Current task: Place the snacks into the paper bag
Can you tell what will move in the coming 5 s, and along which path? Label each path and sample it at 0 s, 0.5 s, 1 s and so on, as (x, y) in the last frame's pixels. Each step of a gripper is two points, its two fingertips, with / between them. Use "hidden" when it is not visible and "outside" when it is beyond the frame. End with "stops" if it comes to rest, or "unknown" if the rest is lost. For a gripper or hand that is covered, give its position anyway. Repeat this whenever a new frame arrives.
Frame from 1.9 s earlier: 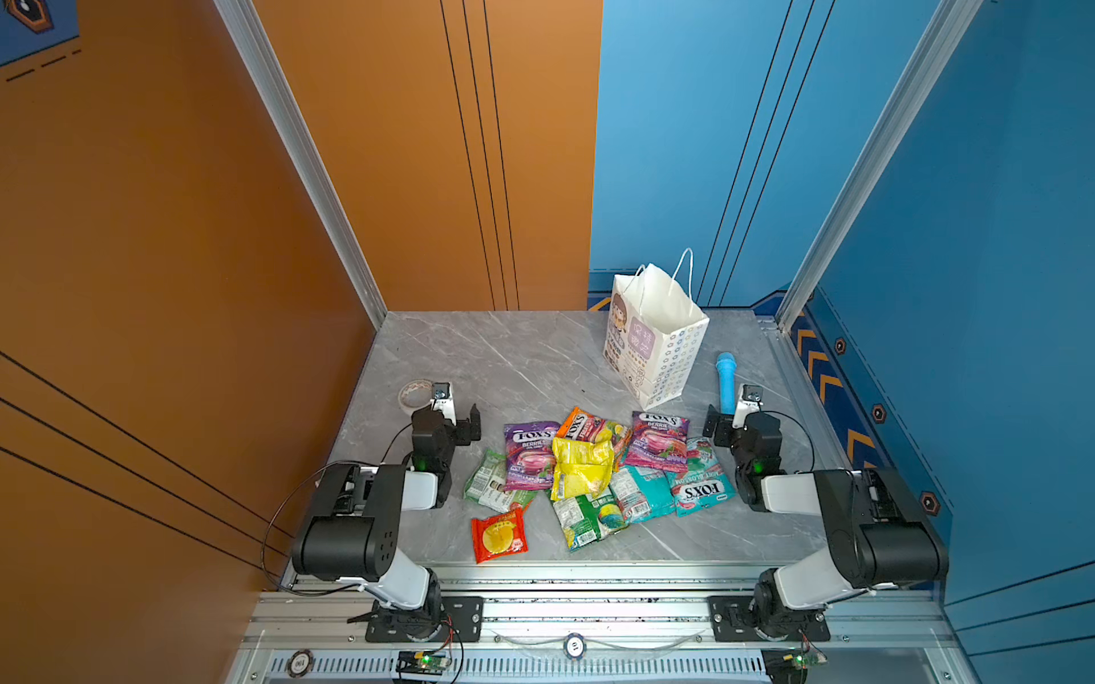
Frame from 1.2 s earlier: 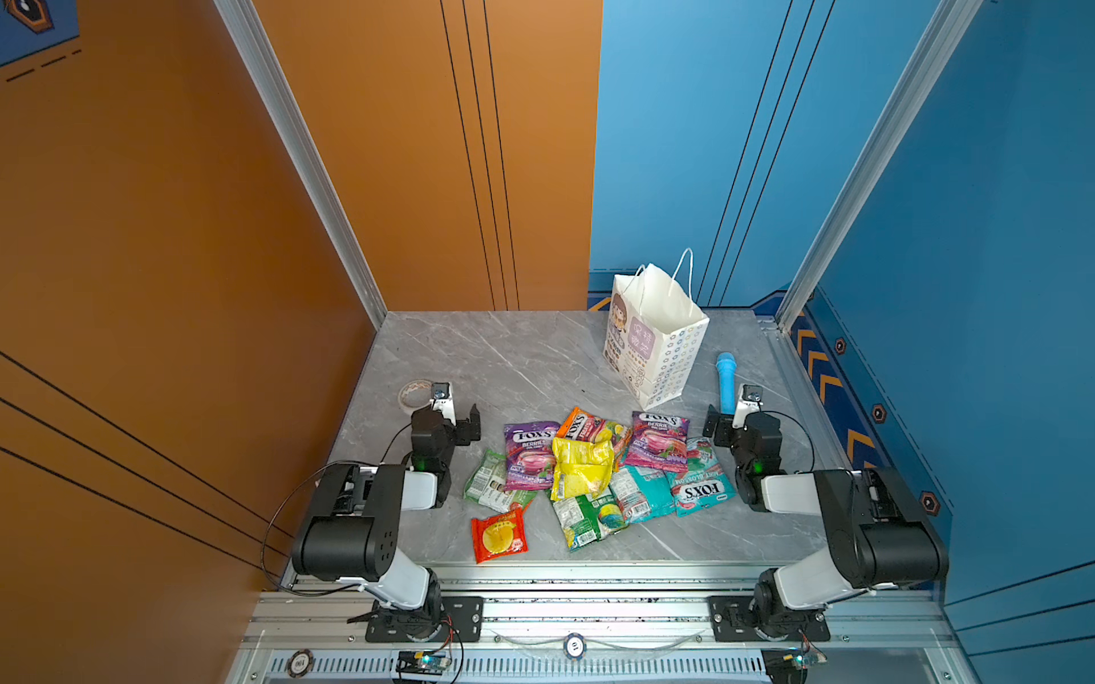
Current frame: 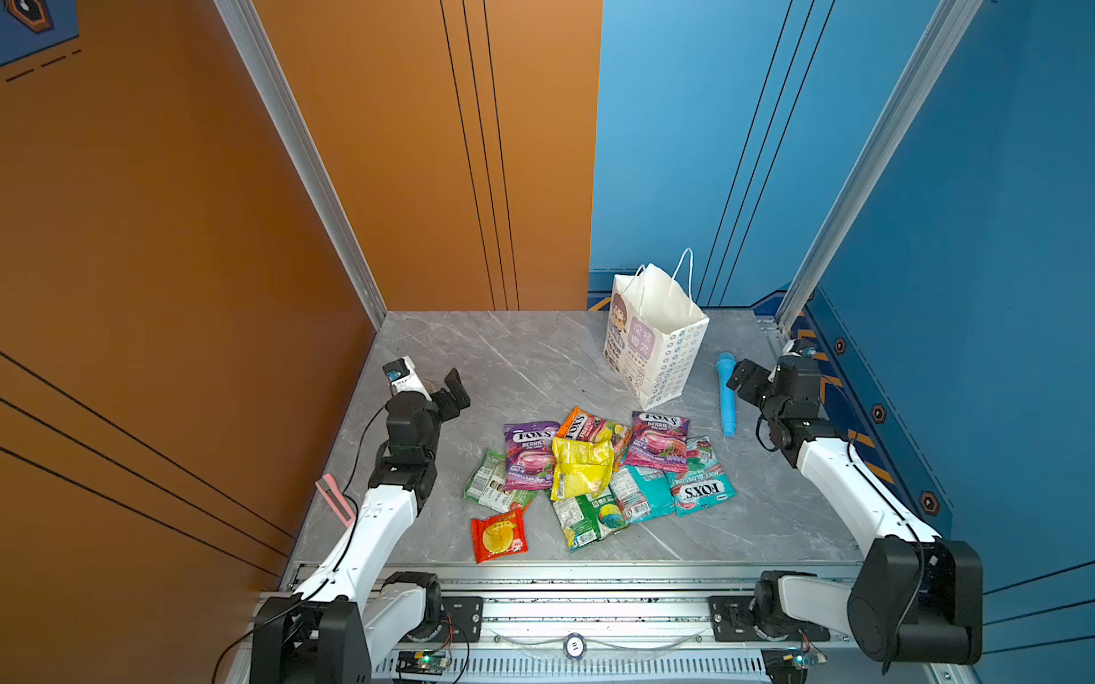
white paper bag: (655, 333) (655, 333) (654, 333) (653, 333) (652, 332) (611, 328) (554, 315) (543, 326) stops
robot's left gripper: (414, 387)/(455, 371) (456, 373)/(494, 359) (485, 364)/(522, 354) (488, 366)/(525, 356) (489, 368)/(526, 358) (488, 365)/(525, 355) (481, 355)/(519, 344) (471, 352)/(510, 339) (482, 338)/(520, 323) (502, 326)/(533, 320) (495, 322)/(525, 319)
robot's right gripper: (736, 366)/(775, 385) (714, 324)/(751, 340) (690, 315)/(724, 323) (685, 303)/(715, 307) (687, 303)/(695, 304) (644, 299)/(645, 299) (594, 289)/(595, 289) (561, 302)/(572, 305) (556, 307)/(590, 317) (622, 327)/(661, 338) (646, 366)/(686, 377)

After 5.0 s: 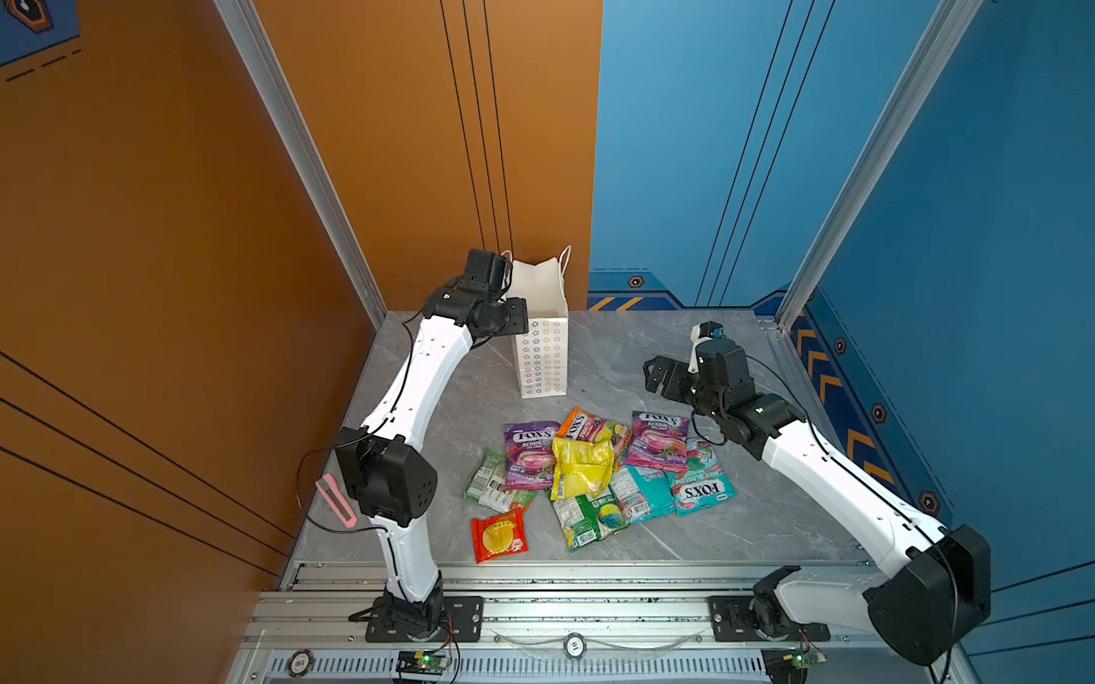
white paper bag: (539, 327) (539, 325) (537, 325) (530, 328) (520, 341) (512, 349) stops
pink Fox's candy packet: (657, 441) (657, 441) (657, 441) (657, 441) (657, 441) (657, 441) (657, 441) (661, 434) (655, 394) (614, 337) (554, 331)
robot's left gripper: (495, 322)/(525, 319) (496, 315)/(526, 311) (496, 315)/(513, 313) (499, 315)/(502, 315) (487, 326)/(488, 325) (478, 343)/(480, 343) stops
robot's right gripper: (646, 366)/(686, 377) (644, 369)/(684, 379) (643, 373)/(683, 384) (642, 376)/(681, 386) (636, 395)/(666, 404) (675, 425)/(696, 439) (671, 448)/(689, 462) (673, 445)/(674, 446) (665, 393)/(666, 394) (616, 335)/(618, 335) (562, 341)/(564, 341)

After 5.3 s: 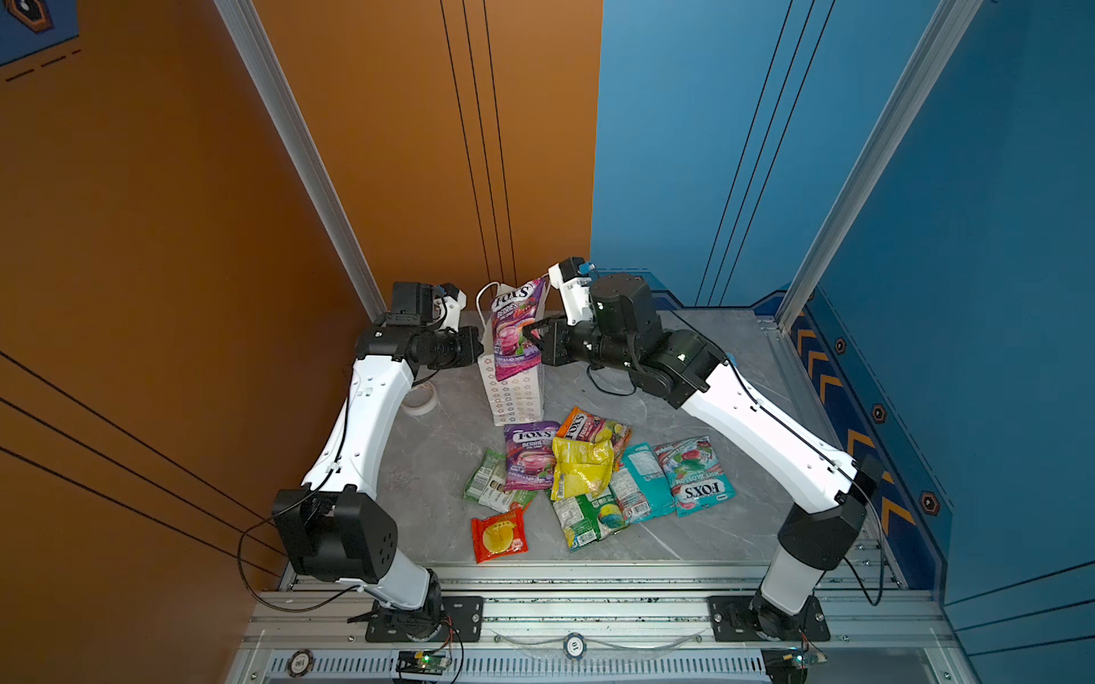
pink Fox's candy packet: (518, 327) (515, 301) (529, 297) (521, 303) (514, 312) (512, 317) (511, 320) (510, 320) (513, 321) hidden hidden
robot's right gripper: (526, 330)/(528, 330) (521, 302)/(523, 302) (533, 295)/(535, 295) (523, 308)/(524, 308) (517, 309)/(519, 310) (514, 317)/(516, 317) (514, 315)/(516, 315) (512, 324)/(514, 324) (516, 318)/(518, 319) (506, 311)/(522, 314) (570, 314)/(588, 317)

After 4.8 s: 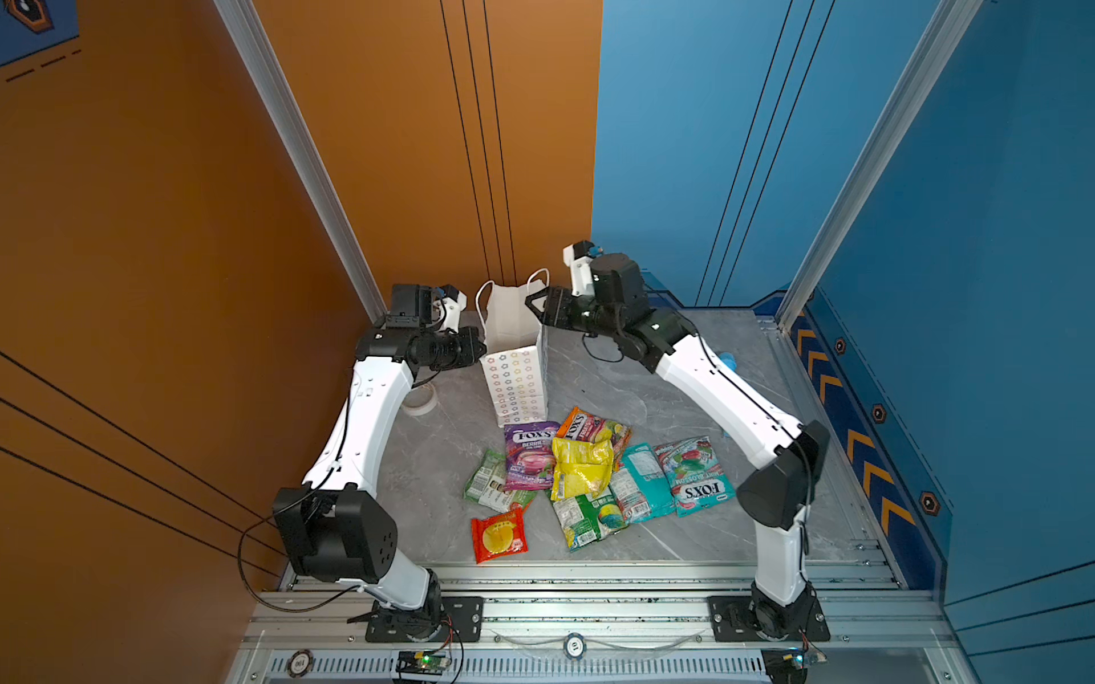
teal Fox's candy packet: (695, 475) (695, 475) (695, 475) (695, 475) (695, 475) (691, 471) (693, 461) (666, 429) (638, 395) (609, 361) (540, 338)
robot's right gripper: (527, 301)/(545, 304) (612, 381)/(632, 383) (694, 446)/(723, 462) (705, 463)/(729, 475) (707, 467)/(730, 478) (712, 466)/(715, 468) (715, 450)/(716, 451) (709, 418)/(710, 418) (680, 380)/(681, 381) (623, 346)/(624, 346) (556, 324)/(557, 324)

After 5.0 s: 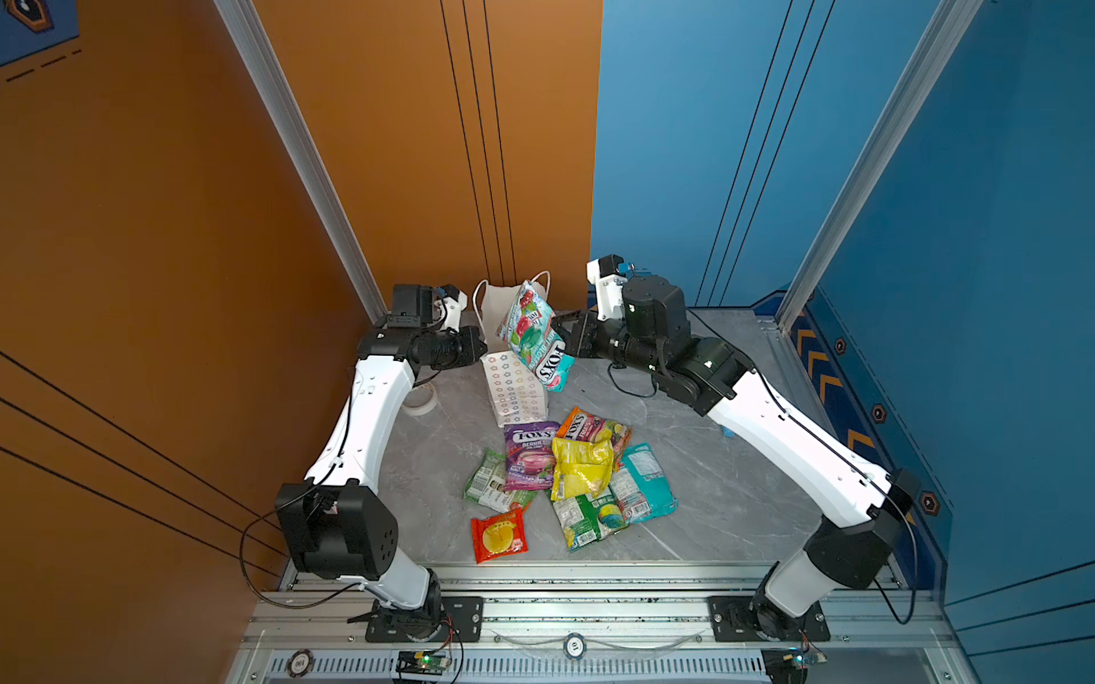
teal Fox's candy packet: (536, 337) (510, 310) (515, 286) (512, 293) (506, 303) (501, 308) (509, 338) hidden hidden hidden hidden
robot's right gripper: (553, 322)/(554, 322) (526, 295)/(527, 296) (530, 264)/(531, 265) (523, 283)/(524, 284) (512, 290)/(513, 290) (510, 294)/(511, 295) (509, 291)/(526, 300) (547, 274)/(565, 283) (633, 380)/(652, 387) (653, 469)/(672, 476) (652, 489)/(671, 495)

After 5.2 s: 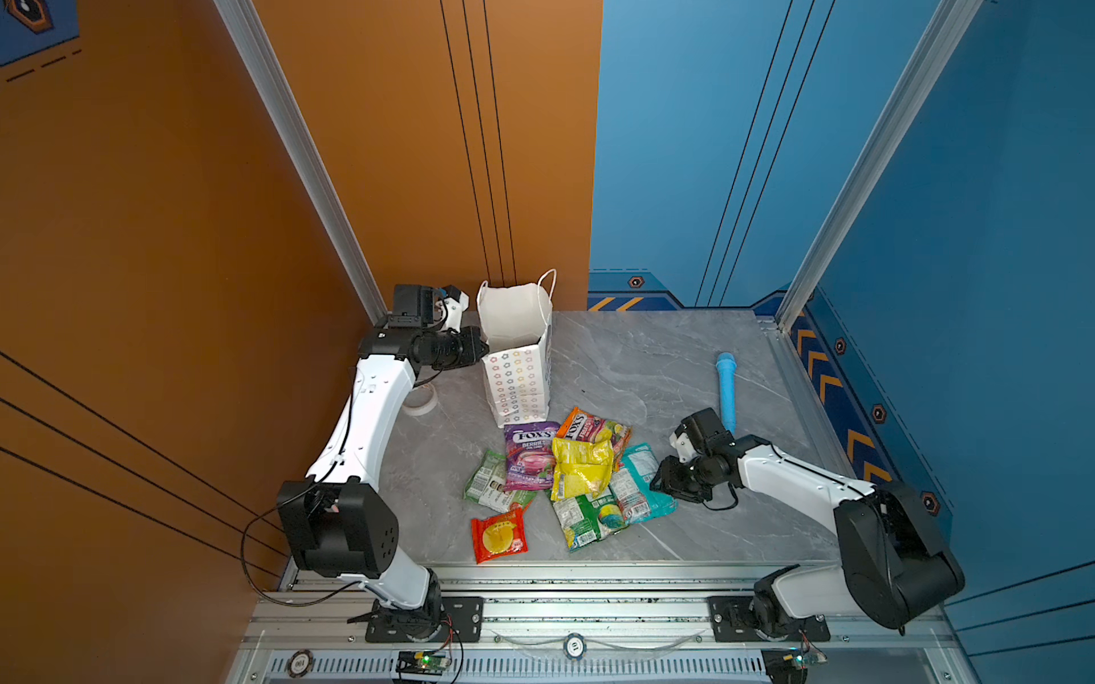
teal snack pouch with white labels: (642, 486) (642, 482) (660, 463) (678, 438) (655, 398) (609, 373) (560, 354) (531, 329) (518, 310) (515, 310) (512, 321)
robot's right gripper: (651, 488)/(668, 494) (665, 482)/(666, 482) (679, 464)/(680, 464) (686, 439)/(687, 439) (671, 398)/(672, 398) (608, 367)/(609, 367) (570, 357)/(571, 357) (537, 329)/(538, 329) (522, 309)/(523, 309) (515, 302)/(516, 302) (507, 316)/(508, 316)

